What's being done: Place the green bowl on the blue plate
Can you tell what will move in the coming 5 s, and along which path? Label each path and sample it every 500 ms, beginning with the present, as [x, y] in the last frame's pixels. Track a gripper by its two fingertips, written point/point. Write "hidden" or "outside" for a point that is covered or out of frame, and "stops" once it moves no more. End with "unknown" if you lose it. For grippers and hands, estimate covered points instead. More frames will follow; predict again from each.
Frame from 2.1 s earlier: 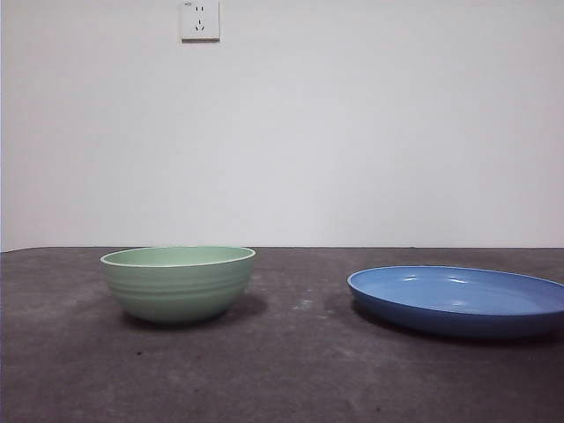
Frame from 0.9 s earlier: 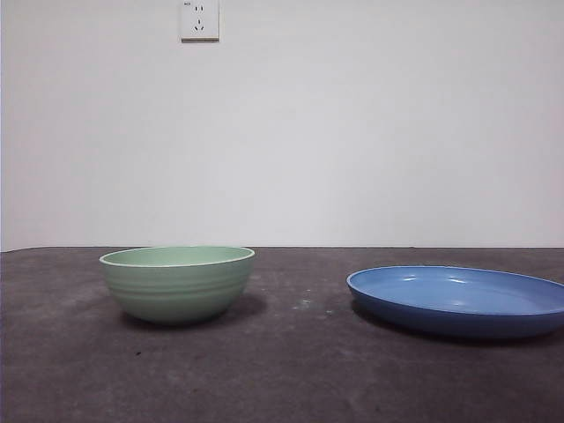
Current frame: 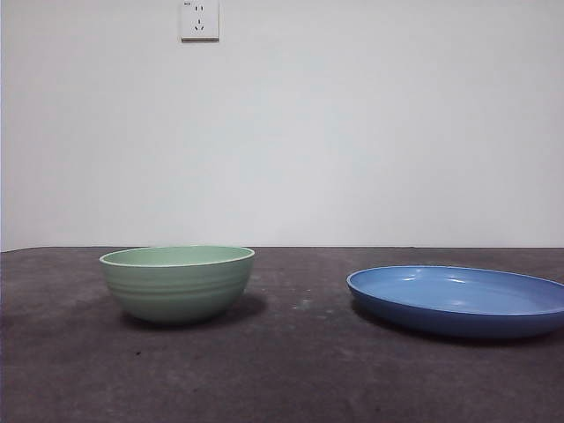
green bowl: [177, 284] [177, 284] [177, 284] [177, 284] [177, 284] [177, 284] [177, 284] [175, 284] [180, 259] [255, 178] [365, 144]
left gripper: outside outside [6, 17]/[13, 11] [10, 5]/[18, 0] [4, 50]/[46, 0] [44, 121]/[104, 86] [80, 228]/[141, 220] [90, 279]/[136, 274] [118, 246]/[129, 244] [191, 170]/[201, 167] [295, 149]/[305, 144]

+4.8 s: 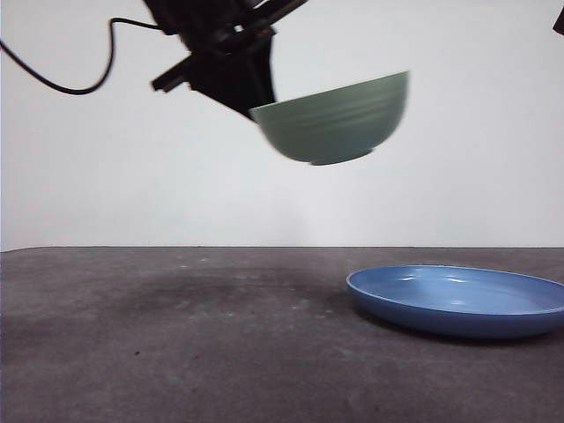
green bowl: [333, 119] [404, 174] [450, 233] [454, 255] [458, 273] stops
left gripper: [264, 124]/[273, 118] [333, 180]/[343, 175] [380, 231]/[390, 227] [383, 258]/[393, 253] [383, 264]/[402, 258] [348, 146]/[387, 133] [312, 34]/[348, 14] outside [150, 98]/[180, 48] [151, 110]/[180, 60] [151, 110]/[180, 60]
right gripper: [553, 28]/[562, 35] [559, 11]/[562, 16] outside outside outside outside outside outside outside outside [559, 231]/[562, 244]

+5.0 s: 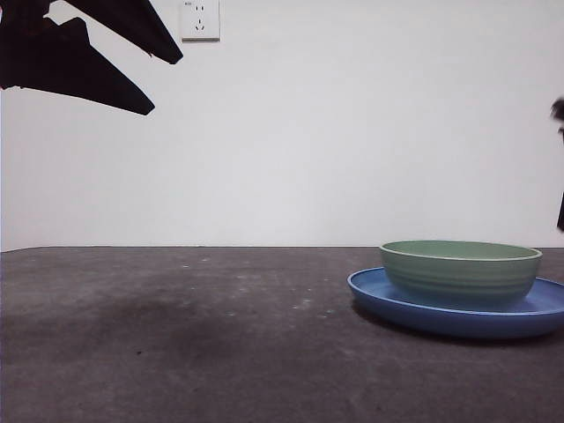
green bowl: [461, 276] [463, 276] [455, 256] [400, 204] [299, 211] [277, 271] stops
blue plate: [464, 302] [465, 303] [457, 282] [402, 229] [296, 234] [275, 296] stops
right gripper: [560, 229]/[562, 242] [556, 273]/[562, 283] [544, 278]/[553, 285] [485, 224]/[491, 230] [380, 226]/[386, 231] [360, 285]/[367, 288] [349, 281]/[376, 295] [366, 212]/[400, 228] [390, 68]/[427, 93] [456, 9]/[494, 44] [489, 26]/[527, 63]

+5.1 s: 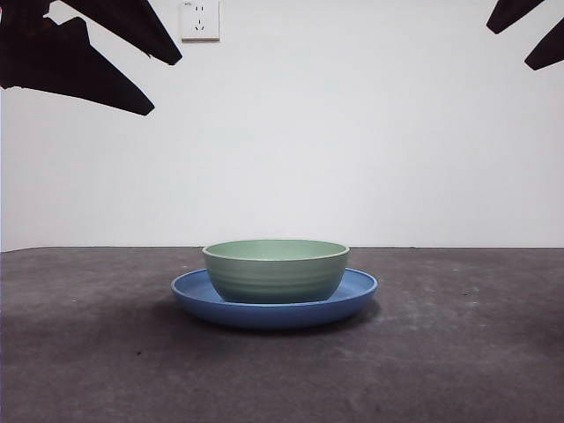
left gripper: [151, 111]/[179, 60] [159, 95]/[169, 78] [161, 91]/[167, 82] [160, 88]/[167, 79] outside outside outside outside outside outside outside
right gripper: [492, 29]/[530, 66] [504, 38]/[517, 54] [500, 35]/[510, 45] [500, 35]/[509, 45] [500, 35]/[509, 45] [500, 35]/[509, 45] [500, 35]/[509, 45] [500, 35]/[509, 45] [500, 35]/[509, 45] [500, 35]/[509, 45] outside

